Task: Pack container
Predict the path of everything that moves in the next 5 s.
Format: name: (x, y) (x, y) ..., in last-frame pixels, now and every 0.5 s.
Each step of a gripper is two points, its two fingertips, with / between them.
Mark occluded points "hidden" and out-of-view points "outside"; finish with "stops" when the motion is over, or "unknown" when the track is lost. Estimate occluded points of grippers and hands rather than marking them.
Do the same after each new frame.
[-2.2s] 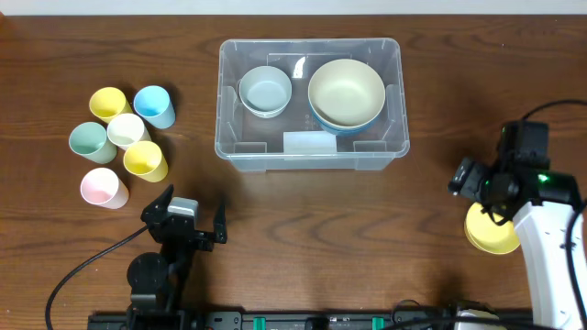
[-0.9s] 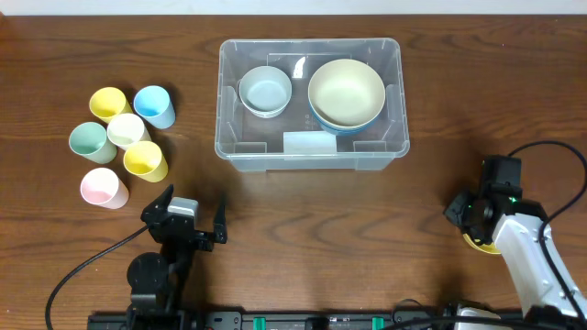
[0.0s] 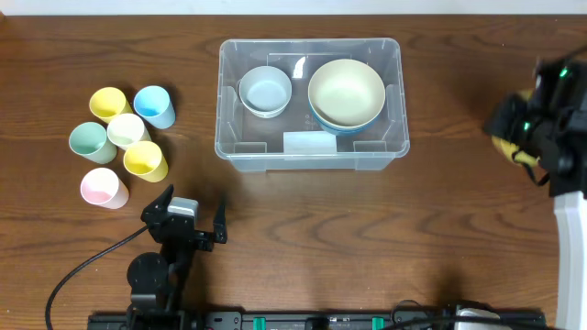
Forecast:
small yellow bowl: (526, 128) (417, 94) (308, 60) hidden hidden (265, 88) stops
robot's left gripper: (174, 186)/(222, 195) (174, 186)/(222, 195) (174, 186)/(222, 195) (174, 186)/(222, 195) (174, 186)/(222, 195) (174, 186)/(222, 195) (174, 186)/(222, 195) (174, 186)/(222, 195) (174, 186)/(222, 195) (150, 194)/(206, 202) (139, 170)/(198, 174)
robot's right gripper: (497, 107)/(497, 107) (358, 68)/(358, 68) (280, 65)/(280, 65) (250, 79)/(250, 79) (246, 89)/(246, 88) (235, 104)/(263, 82) (320, 33)/(374, 17) (497, 71)/(545, 101) (526, 111)/(564, 147) (535, 113)/(570, 152) (534, 113)/(569, 152)

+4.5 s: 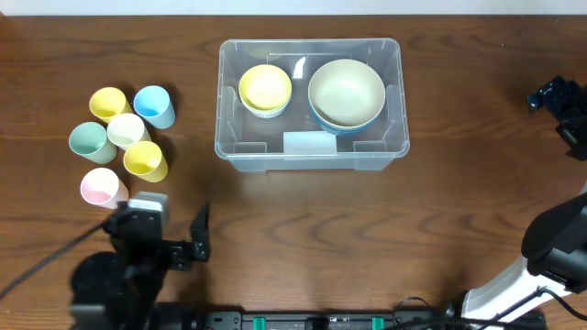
yellow cup: (146, 161) (146, 161) (146, 161) (146, 161) (146, 161) (152, 172) (153, 154) (200, 140) (258, 129) (297, 124) (299, 125)
robot's left gripper: (150, 194)/(206, 202) (139, 170)/(198, 174) (159, 147)/(200, 143) (143, 154)/(176, 142) (153, 161)/(181, 150) (171, 166)/(172, 165) (173, 148)/(174, 148) (260, 87)/(261, 87) (302, 118)/(303, 119) (309, 130)/(310, 130) (311, 130)/(311, 130)

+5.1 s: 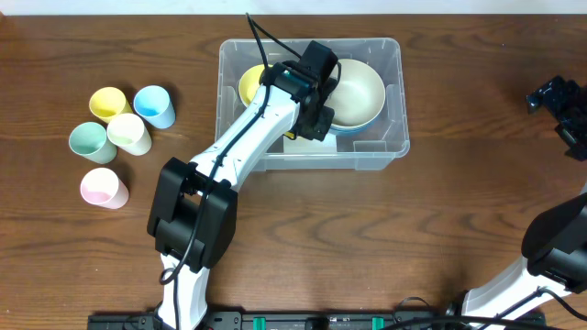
robot's left gripper: (311, 129)/(312, 129) (303, 124)/(321, 131) (291, 105)/(320, 116) (129, 108)/(169, 99) (154, 98)/(188, 96) (153, 105)/(184, 104) (155, 106)/(180, 105) (173, 117)/(174, 117) (190, 81)/(191, 81) (292, 102)/(293, 102) (310, 125)/(310, 125)

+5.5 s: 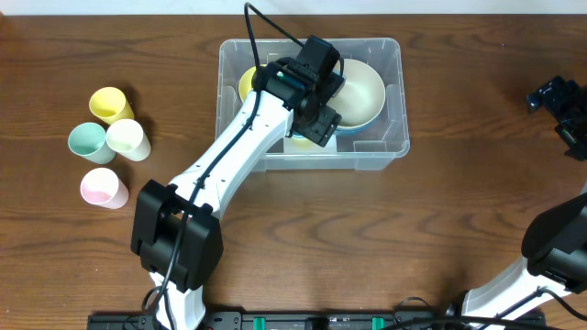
white cup: (128, 139) (128, 139) (128, 139) (132, 143) (137, 149) hidden hidden (303, 120) stops
robot's left gripper: (298, 114)/(326, 131) (221, 81)/(256, 89) (123, 112)/(158, 104) (130, 135)/(161, 126) (151, 138)/(152, 138) (178, 115)/(179, 115) (270, 92)/(271, 92) (310, 120)/(311, 120) (288, 114)/(318, 129) (141, 81)/(185, 82) (94, 102)/(128, 91)

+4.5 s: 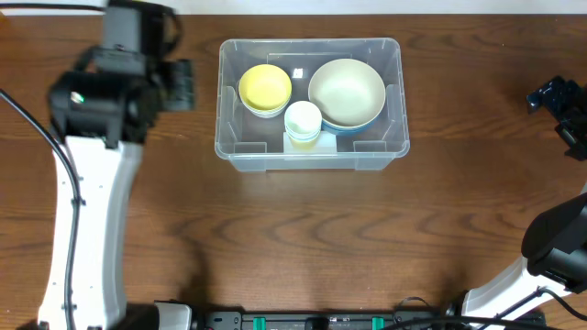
yellow cup: hidden hidden (111, 107) (112, 109) (115, 112) hidden hidden (239, 135) (247, 143) (246, 149) (246, 150)
robot's left gripper: (131, 82)/(175, 81) (97, 102)/(131, 91) (113, 103)/(144, 97) (133, 112)/(138, 111) (137, 119)/(138, 119) (152, 79)/(153, 79) (252, 116)/(253, 116) (257, 138)/(258, 139) (261, 152)/(262, 153) (252, 151)/(263, 156) (229, 98)/(255, 106)

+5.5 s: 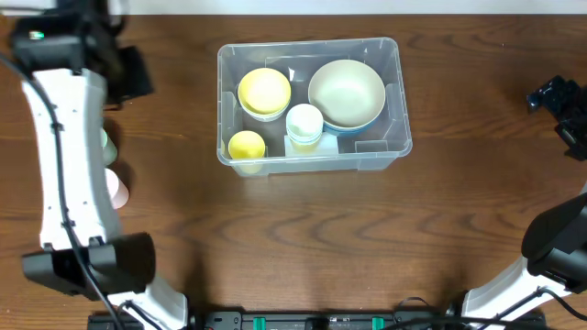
mint green cup: (94, 145) (94, 145) (94, 145) (107, 136) (158, 102) (194, 112) (227, 134) (247, 147) stops
robot's left gripper: (107, 97)/(138, 87) (91, 131)/(117, 118) (109, 140)/(123, 133) (124, 139)/(125, 138) (177, 105)/(178, 105) (239, 105)/(240, 105) (251, 143)/(252, 143) (233, 140)/(274, 155) (175, 127)/(226, 133) (123, 167)/(170, 154) (112, 182)/(152, 161)

